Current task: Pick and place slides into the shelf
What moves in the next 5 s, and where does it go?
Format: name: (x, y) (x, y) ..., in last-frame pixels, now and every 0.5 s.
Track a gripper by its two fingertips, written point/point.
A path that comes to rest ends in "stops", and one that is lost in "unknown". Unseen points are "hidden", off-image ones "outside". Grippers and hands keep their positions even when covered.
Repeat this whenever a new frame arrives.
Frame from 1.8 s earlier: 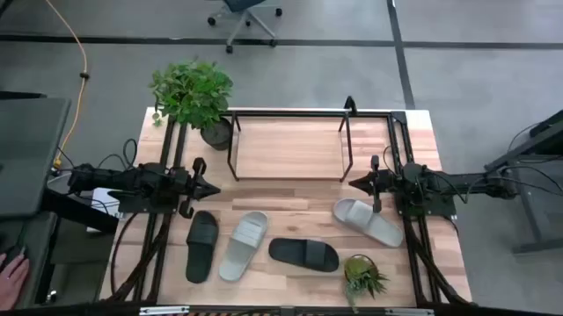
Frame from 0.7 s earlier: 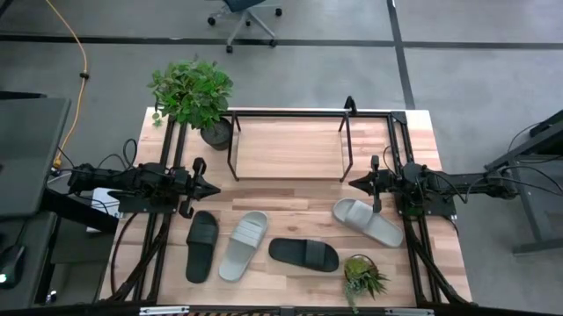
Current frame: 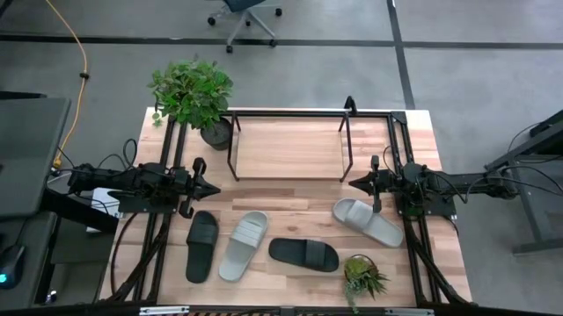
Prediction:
robot's left gripper: (220, 191)/(220, 191) (220, 191)/(220, 191) (220, 191)/(220, 191) (220, 191)/(220, 191) (220, 191)/(220, 191) (219, 181)/(219, 181) (219, 175)/(219, 175) (210, 169)/(210, 169) (203, 163)/(203, 163) (225, 197)/(225, 197) (228, 239)/(228, 239)
robot's right gripper: (348, 184)/(348, 183) (348, 184)/(348, 184) (348, 183)/(348, 183) (348, 180)/(348, 180) (352, 168)/(352, 168) (370, 158)/(370, 158) (376, 149)/(376, 149) (353, 156)/(353, 156) (346, 159)/(346, 159) stops

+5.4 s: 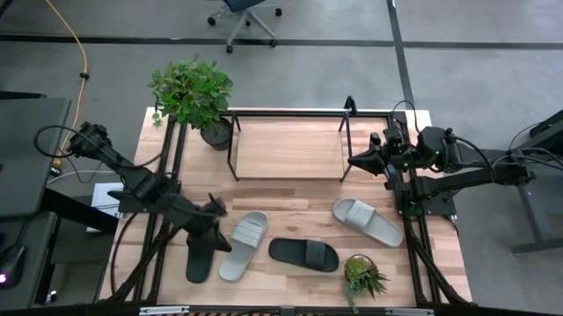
robot's left gripper: (232, 251)/(232, 251) (242, 253)/(242, 253) (235, 254)/(235, 254) (232, 237)/(232, 237) (237, 241)/(237, 241) (241, 244)/(241, 251) (239, 248)/(239, 254) (237, 258)/(237, 259) (239, 254)/(239, 255) (246, 242)/(246, 247) (245, 240)/(246, 250)

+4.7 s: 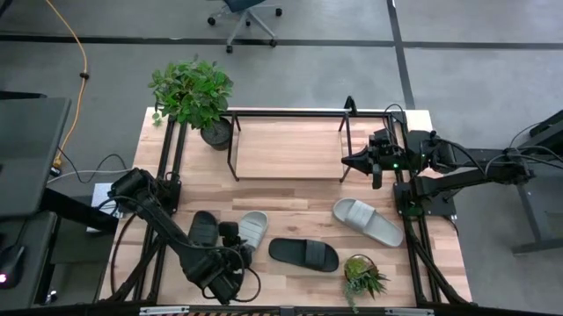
light grey slide sandal: (244, 246) (244, 246) (245, 244) (248, 241) (248, 241) (249, 241) (250, 242) (252, 248) (252, 248) (254, 235) (256, 208)
robot's left gripper: (247, 241)/(247, 250) (244, 239)/(244, 248) (248, 234)/(248, 243) (251, 229)/(252, 238) (251, 231)/(252, 240) (252, 231)/(252, 238) (252, 235)/(252, 236) (255, 237)/(255, 238) (255, 233)/(255, 234) (258, 220)/(258, 221) (261, 194)/(261, 195)

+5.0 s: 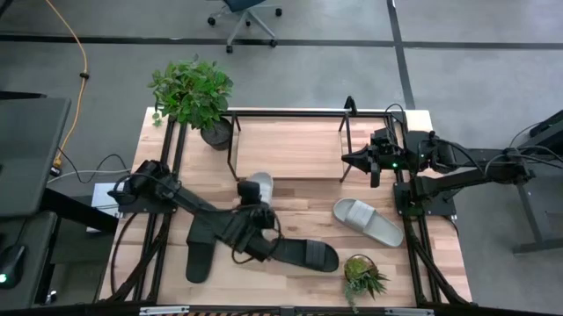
light grey slide sandal: (256, 208) (260, 183) (268, 169) (275, 157) (282, 153) (282, 147) stops
robot's left gripper: (261, 194)/(261, 195) (266, 170)/(266, 170) (280, 156)/(280, 157) (278, 144)/(278, 144) (286, 139)/(286, 139) (284, 136)/(284, 136) (285, 135)/(285, 138) (285, 133)/(285, 139) (292, 129)/(293, 135) (288, 141)/(290, 147) (275, 153)/(279, 160)

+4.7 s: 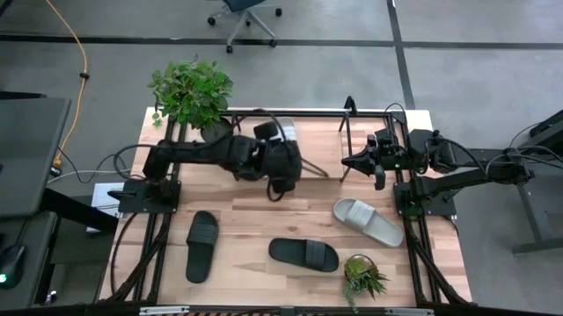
robot's left gripper: (286, 148)/(288, 155) (267, 157)/(271, 164) (253, 173)/(257, 180) (248, 187)/(252, 195) (241, 205)/(243, 214) (240, 208)/(242, 217) (240, 206)/(242, 215) (240, 192)/(243, 200) (199, 140)/(200, 142) (202, 153)/(202, 153) (213, 173)/(213, 173)
robot's right gripper: (341, 161)/(341, 161) (335, 166)/(335, 166) (341, 197)/(341, 197) (349, 208)/(349, 208) (342, 201)/(342, 201) (323, 185)/(323, 185) (301, 161)/(301, 161) (290, 146)/(293, 141) (284, 137)/(286, 131) (288, 140)/(289, 134) (287, 144)/(287, 137)

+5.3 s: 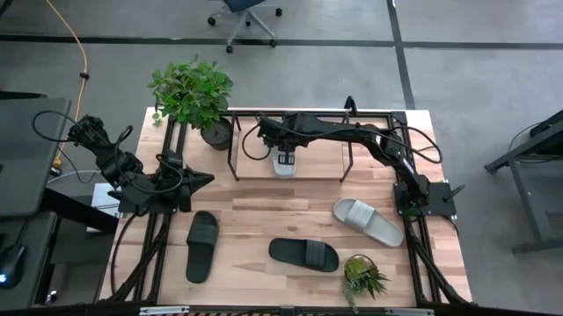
light grey slide sandal: (283, 147) (283, 147) (283, 146) (283, 146) (284, 146) (286, 145) (292, 142) (297, 143) (300, 143) (303, 144) (305, 145)
robot's right gripper: (284, 141)/(284, 135) (281, 143)/(282, 137) (283, 139)/(284, 133) (283, 138)/(283, 136) (286, 137)/(286, 137) (289, 138)/(289, 138) (292, 136)/(292, 136) (296, 137)/(296, 137) (300, 137)/(300, 137) (304, 138)/(304, 138) (306, 138)/(306, 138)

